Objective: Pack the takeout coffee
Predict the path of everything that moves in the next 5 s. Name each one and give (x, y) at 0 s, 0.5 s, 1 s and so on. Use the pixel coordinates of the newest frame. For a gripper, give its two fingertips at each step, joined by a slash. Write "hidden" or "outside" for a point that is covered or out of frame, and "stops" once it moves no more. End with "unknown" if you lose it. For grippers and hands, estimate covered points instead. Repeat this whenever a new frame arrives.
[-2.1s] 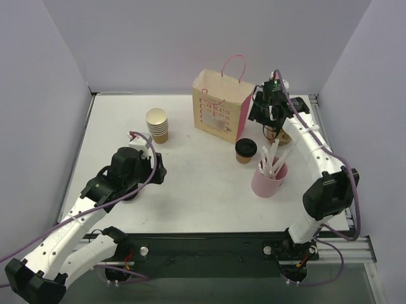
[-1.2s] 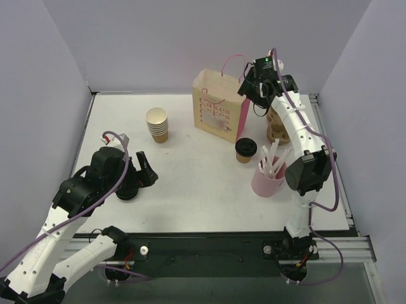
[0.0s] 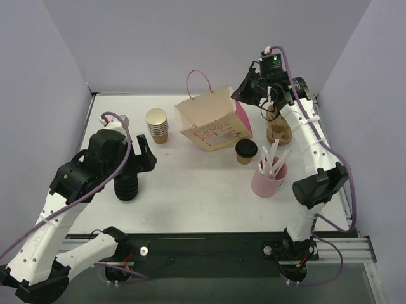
paper bag with pink handles: (214, 119) (201, 143) (198, 152) (198, 152) (197, 152) (192, 155) (193, 169) (195, 177) (199, 179) (199, 180) (196, 182)
robot's left gripper: (132, 163)/(156, 159) (121, 161)/(146, 155) (129, 166)/(153, 161) (150, 178)/(168, 171) (147, 164)/(163, 156) (137, 164)/(154, 156) (137, 159)/(154, 151) (140, 168)/(157, 161) (149, 173)/(165, 166) (161, 170)/(169, 168) (168, 158)/(169, 158)
robot's right gripper: (232, 97)/(232, 97) (213, 121)/(213, 121) (217, 136)/(217, 136) (214, 132)/(214, 132) (214, 133)/(214, 133) (214, 142)/(214, 142) (216, 149)/(216, 149) (219, 147)/(226, 152) (227, 141)/(237, 145) (245, 123)/(255, 128) (272, 109)/(282, 114)

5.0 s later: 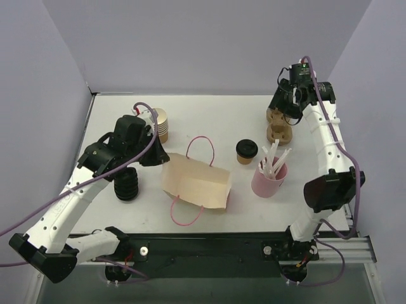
robot's left gripper: (168, 158)/(169, 158) (167, 147)/(172, 147) (157, 137)/(173, 134) (141, 143)/(164, 137) (141, 145)/(164, 139) stops
robot's right gripper: (273, 109)/(282, 114) (282, 117)/(292, 120) (279, 116)/(287, 118) (279, 117)/(285, 119) (276, 119)/(282, 121) (275, 118)/(283, 120) (276, 118)/(284, 121) (277, 120)/(282, 121) (279, 119)/(285, 120) (283, 115)/(288, 116) (284, 117)/(289, 119)

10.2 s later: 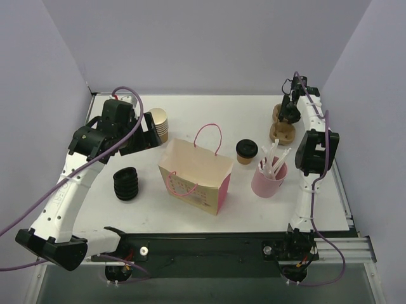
brown pulp cup carrier: (283, 124) (284, 120) (283, 118) (283, 116) (283, 108) (269, 96) (235, 102) (210, 121) (201, 140) (194, 155) (195, 159)
brown pulp cup carrier: (283, 125) (284, 121) (283, 120) (286, 122) (294, 128) (297, 129) stops
robot's left gripper: (139, 148)/(161, 142) (140, 148)/(162, 142) (140, 148)/(162, 142) (140, 148)/(162, 142) (140, 147)/(162, 142) (142, 145)/(164, 140) (143, 147)/(164, 144) (146, 158)/(165, 155) (152, 161)/(164, 158) (156, 159)/(162, 158) (157, 159)/(162, 158)
robot's right gripper: (282, 120)/(287, 121) (284, 116)/(288, 117) (279, 113)/(284, 115) (285, 114)/(290, 115) (285, 108)/(290, 109) (273, 78)/(279, 79) (248, 90)/(254, 88) (202, 125)/(206, 121) (191, 146)/(195, 141) (192, 157)/(195, 152) (192, 161)/(195, 156)

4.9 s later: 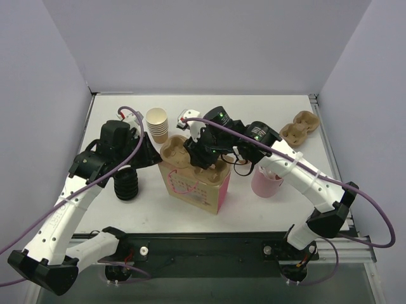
brown pulp cup carrier: (195, 160) (195, 154) (192, 149) (193, 159) (196, 175) (196, 175) (197, 177) (193, 179) (190, 179) (188, 175) (189, 175)
robot's left gripper: (157, 159)/(162, 158) (157, 159)/(162, 158) (157, 159)/(162, 158) (156, 159)/(162, 158) (155, 160)/(163, 158) (152, 150)/(166, 149) (169, 148)/(169, 148) (164, 162)/(164, 162) (166, 165)/(166, 165) (147, 165)/(163, 168) (147, 161)/(161, 162)
robot's right gripper: (192, 162)/(195, 157) (193, 155)/(196, 150) (190, 149)/(194, 144) (192, 160)/(194, 157) (196, 163)/(199, 159) (197, 165)/(200, 161) (202, 163)/(210, 155) (233, 159)/(247, 154) (198, 165)/(205, 157) (200, 148)/(214, 140) (217, 146)/(228, 144)

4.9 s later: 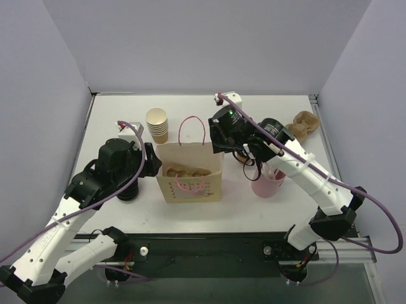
paper bag with pink handles: (190, 173) (190, 164) (191, 169) (192, 175) (195, 175) (195, 174) (194, 181) (192, 182) (194, 185) (195, 185) (195, 181)
brown pulp cup carrier: (189, 175) (187, 169) hidden hidden (196, 181) (195, 181) (198, 178) (199, 177) (197, 180) (194, 182) (193, 183)
robot's left gripper: (146, 161)/(161, 162) (162, 151)/(162, 151) (163, 154)/(163, 154) (154, 162)/(166, 162) (155, 159)/(164, 159) (158, 162)/(163, 162) (167, 153)/(167, 153) (164, 157)/(164, 157) (162, 164)/(162, 164) (163, 168)/(163, 168) (163, 170)/(163, 170)
robot's right gripper: (216, 144)/(228, 141) (222, 149)/(222, 149) (226, 148)/(226, 148) (226, 154)/(226, 154) (226, 154)/(226, 154) (226, 153)/(231, 152) (234, 141)/(253, 138) (239, 135)/(258, 133) (242, 125)/(261, 122) (241, 138)/(256, 132) (239, 143)/(254, 136)

